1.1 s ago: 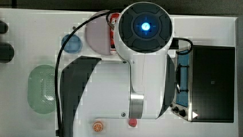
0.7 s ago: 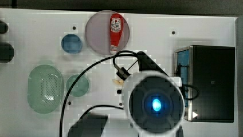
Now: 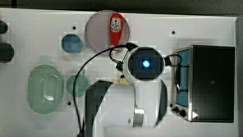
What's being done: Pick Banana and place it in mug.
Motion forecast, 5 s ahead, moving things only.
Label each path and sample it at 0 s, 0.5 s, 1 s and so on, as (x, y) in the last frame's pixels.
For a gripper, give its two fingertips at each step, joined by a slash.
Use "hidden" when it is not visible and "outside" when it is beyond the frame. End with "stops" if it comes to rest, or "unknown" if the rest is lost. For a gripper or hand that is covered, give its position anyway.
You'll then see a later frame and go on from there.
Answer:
peeled yellow toy banana: (123, 82) hidden hidden hidden hidden hidden hidden (87, 90) (71, 90) (71, 89) hidden
gripper: (145, 79)/(125, 70) (136, 73)/(119, 75) (133, 76)/(118, 81) (133, 78)/(122, 82) (129, 81)/(124, 83) (139, 76)/(132, 78) (141, 74)/(132, 75) (96, 82)/(89, 82) (66, 86)/(58, 85) (77, 88)/(67, 85) (90, 87)/(74, 81)

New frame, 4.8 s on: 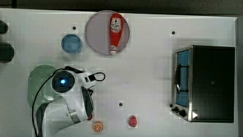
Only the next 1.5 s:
gripper: (88, 92)/(75, 87) (85, 81)/(68, 74) (103, 85)/(84, 74) (160, 88)/(142, 67)

